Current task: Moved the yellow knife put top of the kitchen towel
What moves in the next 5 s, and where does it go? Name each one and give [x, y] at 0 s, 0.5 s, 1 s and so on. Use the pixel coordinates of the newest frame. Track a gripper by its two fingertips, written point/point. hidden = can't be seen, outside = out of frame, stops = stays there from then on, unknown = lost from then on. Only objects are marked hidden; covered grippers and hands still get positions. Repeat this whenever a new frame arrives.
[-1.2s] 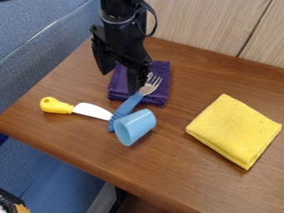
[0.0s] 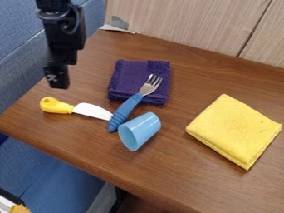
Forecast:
yellow-handled knife: [75, 109] [75, 109] [75, 109] [78, 106] [79, 100] [79, 94] [84, 84] [99, 70] [123, 60] [165, 70] [198, 86]
black robot gripper: [61, 88]/[70, 63] [51, 102]/[68, 79] [50, 117]/[66, 97] [56, 110]/[66, 97] [56, 101]/[65, 90] [54, 91]/[63, 80] [58, 80]/[68, 68] [72, 66]/[81, 52] [94, 56]/[104, 42] [135, 65]/[146, 51] [170, 80]/[181, 68]

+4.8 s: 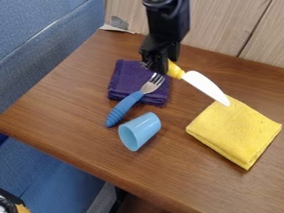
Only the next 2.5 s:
yellow-handled knife: [192, 80] [206, 95] [213, 103] stops
black robot gripper: [162, 74]/[173, 61] [179, 88]/[190, 76] [187, 96]/[197, 87] [181, 97]/[196, 80] [174, 87]/[192, 68] [178, 62]/[195, 40]

